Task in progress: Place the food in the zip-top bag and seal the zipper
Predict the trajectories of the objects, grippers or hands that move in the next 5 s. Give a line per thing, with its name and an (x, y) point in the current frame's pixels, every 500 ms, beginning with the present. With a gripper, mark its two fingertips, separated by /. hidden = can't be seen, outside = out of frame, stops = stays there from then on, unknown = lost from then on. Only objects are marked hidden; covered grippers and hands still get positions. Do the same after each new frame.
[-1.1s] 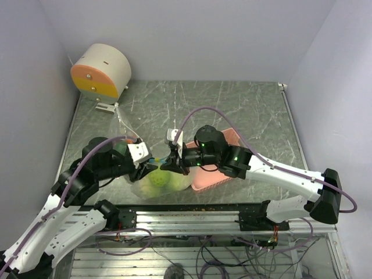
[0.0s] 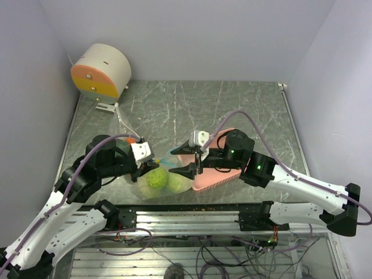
clear zip-top bag with blue zipper: (162, 178) (162, 179) (162, 180) (162, 180) (162, 180) (160, 176) (153, 172) (145, 166) (153, 151) (160, 136) (166, 123)
bumpy green fruit: (156, 178) (157, 178) (157, 178) (157, 178) (157, 178) (154, 175) (145, 171) (133, 166) (141, 152) (150, 138) (157, 126)
pale green cabbage: (176, 182) (176, 181) (176, 181) (176, 181) (177, 181) (175, 177) (166, 173) (155, 168) (162, 157) (168, 145) (174, 134)
smooth light green fruit: (148, 188) (148, 187) (148, 187) (148, 187) (148, 187) (145, 185) (137, 183) (126, 178) (135, 167) (143, 155) (150, 145)
clear bag with orange and dark green produce: (124, 135) (124, 135) (124, 135) (124, 135) (124, 135) (124, 135) (124, 135) (124, 135) (131, 139) (138, 142) (143, 144)
robot's left gripper: (159, 165)/(159, 165) (158, 166)/(158, 166) (158, 166)/(158, 166) (158, 166)/(158, 166) (158, 166)/(158, 166) (151, 162)/(151, 162) (138, 157)/(138, 157) (124, 151)/(124, 151) (130, 138)/(130, 138) (141, 115)/(141, 115) (125, 116)/(147, 118)
robot's right gripper: (168, 169)/(170, 153) (158, 171)/(158, 155) (157, 163)/(156, 159) (157, 168)/(156, 161) (154, 165)/(154, 163) (162, 157)/(161, 155) (174, 153)/(174, 151) (182, 149)/(182, 148) (186, 129)/(199, 119) (197, 124)/(216, 120) (198, 126)/(217, 123)

